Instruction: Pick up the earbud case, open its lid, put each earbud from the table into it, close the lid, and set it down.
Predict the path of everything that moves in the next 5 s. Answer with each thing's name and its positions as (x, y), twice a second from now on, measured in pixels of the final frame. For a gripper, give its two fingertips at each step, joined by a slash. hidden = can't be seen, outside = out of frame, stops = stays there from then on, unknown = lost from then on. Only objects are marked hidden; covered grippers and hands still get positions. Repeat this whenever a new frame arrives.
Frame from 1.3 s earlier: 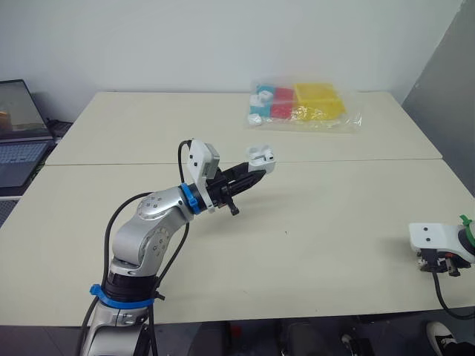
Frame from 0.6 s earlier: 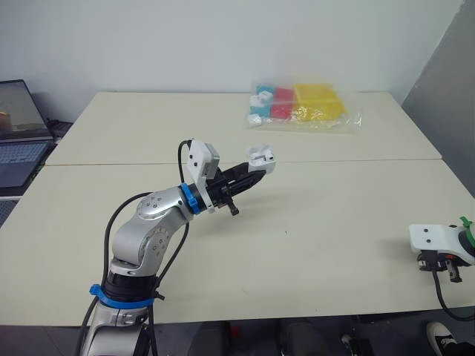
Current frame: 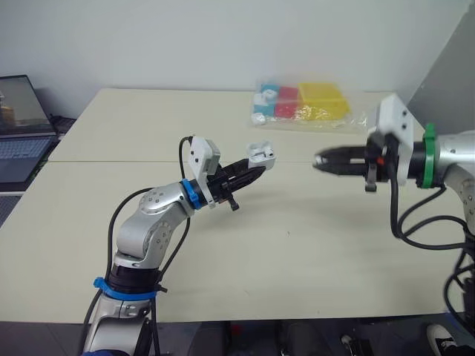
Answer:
white earbud case: (261, 156) (265, 144) (268, 135) stops
white earbud: (319, 159) (298, 131) (278, 109) (268, 116) (265, 121) (265, 125) (263, 127) (263, 128) (265, 130) (271, 134) (274, 133)
white earbud: (257, 158) (261, 146) (265, 137) (262, 136) (261, 137) (260, 138) hidden hidden hidden hidden (266, 136)
left gripper: (266, 168)/(259, 159) (271, 156)/(264, 148) (275, 147)/(268, 139) stops
right gripper: (312, 165)/(315, 155) (290, 135)/(295, 127) (270, 113)/(277, 105) (261, 119)/(268, 113) (258, 124)/(266, 118) (257, 127)/(265, 121) (256, 130)/(264, 124) (256, 131)/(264, 125) (253, 131)/(264, 124) (247, 131)/(265, 121) (250, 112)/(269, 99)

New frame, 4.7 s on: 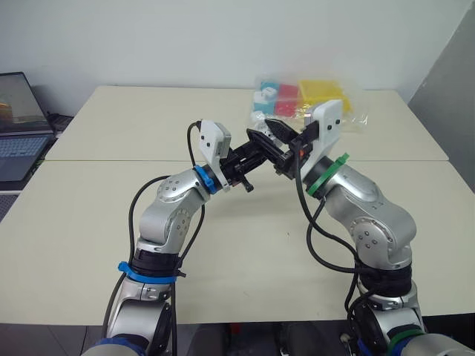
white earbud case: (266, 133) (269, 134) (283, 140) (301, 147) (297, 154) (295, 162) (285, 162) (275, 162) (262, 193) (254, 203) (252, 205)
white earbud: (272, 133) (275, 133) (291, 138) (310, 147) (307, 152) hidden hidden hidden hidden hidden hidden
white earbud: hidden (266, 136) (277, 141) (295, 149) (291, 154) hidden hidden hidden hidden hidden hidden
left gripper: (272, 146)/(266, 139) (276, 146)/(269, 139) (287, 154)/(280, 144) (303, 163)/(296, 151) (299, 166)/(292, 154) (298, 171)/(291, 159) (288, 171)/(281, 160) (277, 171)/(272, 161) (265, 198)/(260, 192) (266, 211)/(258, 203) (207, 192)/(192, 170)
right gripper: (246, 130)/(264, 119) (252, 99)/(272, 86) (310, 104)/(316, 98) (305, 133)/(308, 128) (289, 129)/(292, 126) (289, 140)/(291, 136) (300, 159)/(304, 143) (310, 178)/(318, 149) (314, 210)/(325, 174) (311, 220)/(323, 184) (320, 216)/(332, 183)

